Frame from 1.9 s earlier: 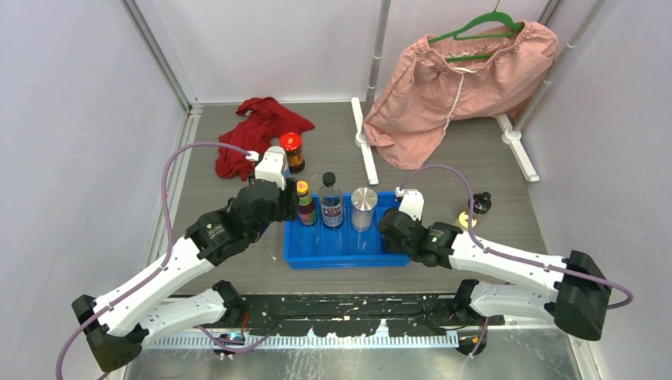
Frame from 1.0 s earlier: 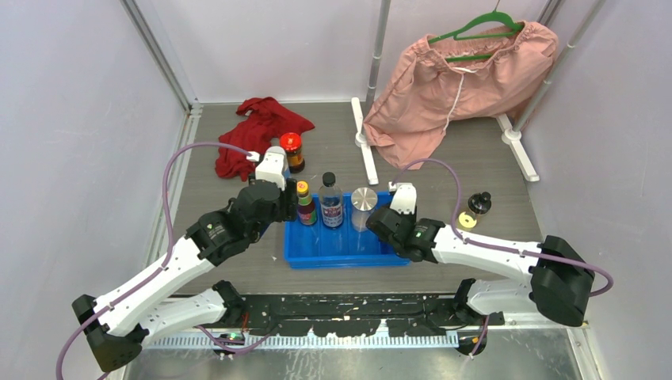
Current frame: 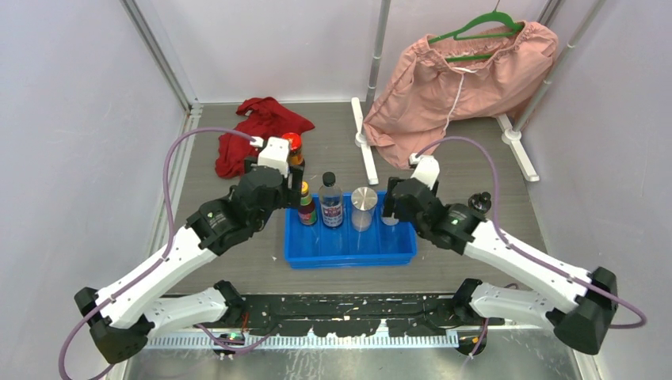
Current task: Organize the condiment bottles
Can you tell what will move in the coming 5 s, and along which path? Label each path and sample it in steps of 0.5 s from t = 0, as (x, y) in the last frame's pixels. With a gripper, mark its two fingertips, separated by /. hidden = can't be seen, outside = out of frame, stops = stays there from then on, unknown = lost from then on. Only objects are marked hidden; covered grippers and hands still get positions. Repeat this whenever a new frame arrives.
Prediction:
silver-lidded jar with blue label: hidden (278, 167) (278, 167) (278, 167) (278, 167) (278, 167) (274, 166) (270, 166) (262, 165) (257, 177) (255, 195)
robot's left gripper: (268, 177)/(298, 183) (250, 163)/(284, 164) (260, 161)/(289, 161) (261, 154)/(288, 154) (263, 157)/(286, 156) (264, 154)/(285, 153) (265, 154)/(283, 153) (257, 153)/(277, 152) (245, 146)/(266, 146) (237, 155)/(259, 155) (234, 174)/(257, 174)
robot's right gripper: (387, 200)/(412, 201) (393, 195)/(422, 196) (390, 202)/(419, 201) (391, 205)/(419, 204) (391, 206)/(419, 205) (392, 207)/(420, 206) (391, 208)/(418, 207) (390, 208)/(418, 207) (392, 207)/(420, 207) (394, 208)/(422, 208) (398, 209)/(426, 209)

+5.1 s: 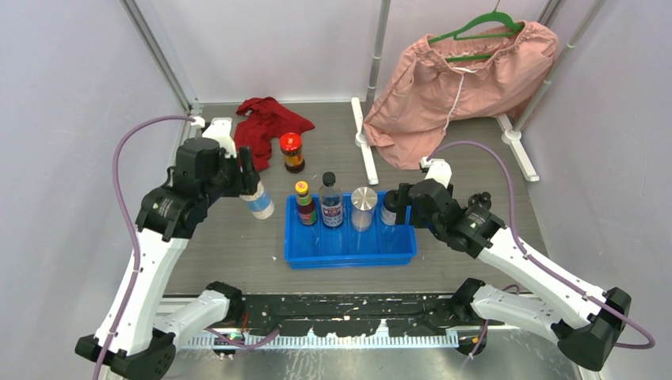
silver-lidded jar with blue label: (255, 197) (269, 206) (294, 214) (320, 222) hidden hidden hidden hidden hidden hidden hidden
robot's left gripper: (235, 175)/(257, 175) (251, 183)/(273, 185) (282, 188)/(304, 195) (316, 199)/(337, 209) (330, 205)/(352, 215) (326, 215)/(347, 225) (327, 216)/(347, 226) (326, 218)/(346, 227) (326, 221)/(346, 230) stops

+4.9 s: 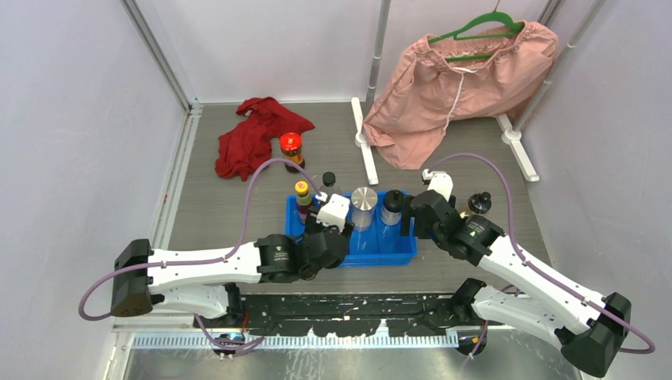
robot's left gripper: (325, 224)/(345, 233) (325, 226)/(345, 234) (325, 225)/(346, 233) (323, 228)/(348, 237) (327, 227)/(352, 237) (295, 175)/(327, 183) (266, 149)/(294, 148) (278, 152)/(304, 152) (283, 155)/(309, 156) stops
robot's right gripper: (403, 222)/(431, 222) (402, 222)/(430, 222) (401, 221)/(429, 221) (401, 221)/(429, 221) (401, 221)/(429, 221) (399, 219)/(427, 219) (403, 188)/(436, 191) (453, 180)/(483, 196) (475, 196)/(502, 218) (462, 202)/(487, 222) (468, 201)/(493, 220)

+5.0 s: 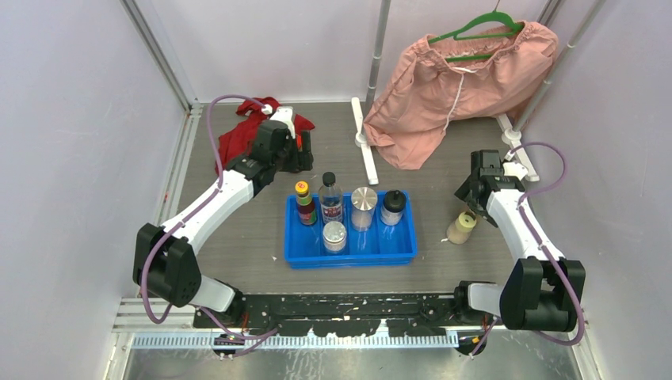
black-lidded brown spice jar: (478, 206) (478, 206) (481, 206) (486, 205) (488, 204) (488, 203) (488, 202) (487, 201) (480, 195) (457, 185) (447, 189)
robot's right gripper: (468, 201)/(493, 220) (477, 205)/(485, 212) (472, 200)/(494, 216) (478, 191)/(505, 212) (477, 186)/(503, 205) (484, 186)/(509, 204) (489, 186)/(508, 201) (490, 185)/(507, 198) (484, 181)/(501, 195) (448, 170)/(467, 179) (438, 177)/(458, 184)

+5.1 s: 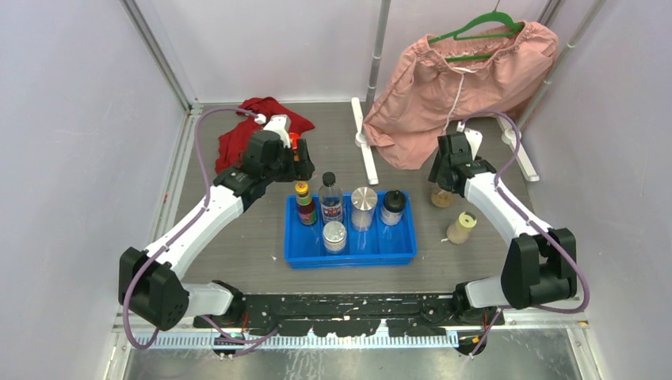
black-lidded brown spice jar: (445, 190) (453, 185) (453, 188) (448, 192) (434, 193) (422, 197) (410, 203) (398, 212) (385, 220) (371, 228) (367, 236)
robot's left gripper: (288, 167)/(313, 167) (282, 170)/(308, 170) (274, 174)/(301, 174) (273, 174)/(300, 175) (271, 176)/(299, 177) (271, 176)/(298, 177) (271, 176)/(298, 177) (269, 176)/(297, 177) (268, 177)/(296, 177) (267, 178)/(294, 179) (265, 182)/(292, 183)
robot's right gripper: (439, 178)/(460, 184) (448, 170)/(471, 177) (453, 171)/(477, 178) (441, 180)/(465, 184) (426, 180)/(451, 182) (414, 182)/(439, 183) (402, 189)/(427, 188) (387, 200)/(412, 197) (374, 208)/(399, 204) (361, 217)/(385, 212) (358, 225)/(381, 221)

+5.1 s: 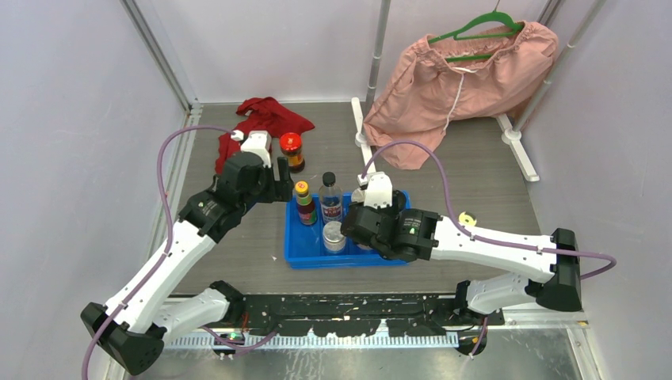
robot's left gripper: (265, 182)/(292, 183) (265, 184)/(292, 185) (264, 184)/(292, 185) (264, 187)/(292, 188) (265, 189)/(292, 190) (265, 189)/(292, 191) (265, 190)/(292, 191) (265, 189)/(292, 191) (265, 190)/(293, 191) (266, 189)/(293, 191) (267, 165)/(297, 167)
robot's right gripper: (358, 226)/(381, 221) (357, 231)/(380, 226) (353, 233)/(375, 228) (353, 234)/(376, 229) (355, 237)/(377, 232) (354, 237)/(376, 232) (353, 236)/(375, 232) (352, 236)/(377, 231) (355, 235)/(381, 230) (357, 230)/(384, 224) (389, 194)/(426, 194)

